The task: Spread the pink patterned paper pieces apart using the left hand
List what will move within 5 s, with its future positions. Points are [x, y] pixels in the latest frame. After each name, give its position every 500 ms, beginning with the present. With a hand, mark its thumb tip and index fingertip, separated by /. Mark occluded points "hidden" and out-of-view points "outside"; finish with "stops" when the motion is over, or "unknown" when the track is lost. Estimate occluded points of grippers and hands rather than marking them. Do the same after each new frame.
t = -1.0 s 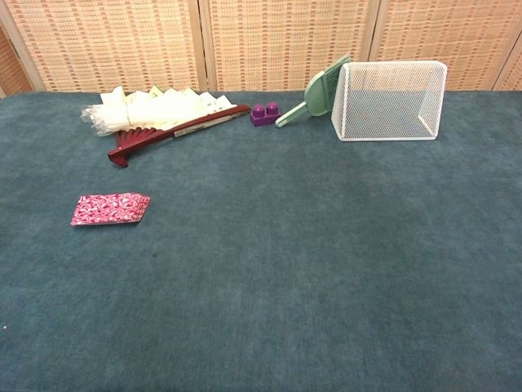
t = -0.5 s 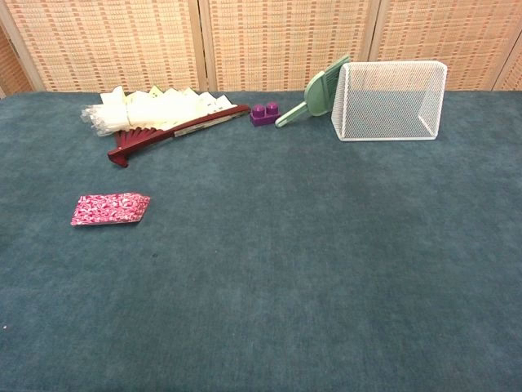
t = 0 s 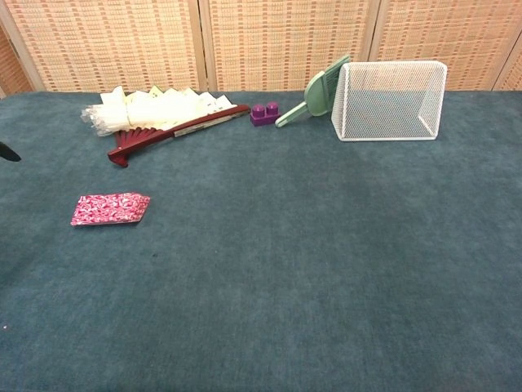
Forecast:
pink patterned paper cards: [107, 209] [107, 209] [107, 209] [107, 209] [107, 207] [106, 207] [102, 204] [89, 194] [42, 194] [20, 211] [17, 216]
left robot hand: [0, 208]/[19, 159] [59, 214]/[82, 179] [93, 221]/[108, 187] [99, 224]/[111, 189] [105, 224]/[114, 188] [103, 224]/[112, 190] [99, 221]/[106, 190] [83, 212]/[91, 181] [31, 211]/[42, 180] [3, 225]/[19, 183] [4, 228]/[20, 174]

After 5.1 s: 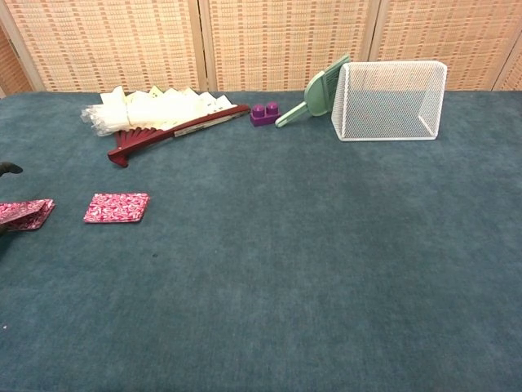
pink patterned paper cards: [117, 207] [117, 207] [117, 207] [117, 207] [118, 205] [120, 206] [121, 205] [99, 202] [11, 229] [3, 260] [4, 265]
left robot hand: [6, 227]/[21, 171] [69, 221]/[88, 161] [107, 228]/[126, 176] [118, 225]/[133, 187] [113, 221]/[124, 186] [112, 220]/[123, 191] [113, 220]/[124, 191] [90, 219]/[104, 187] [0, 245]/[9, 208] outside outside

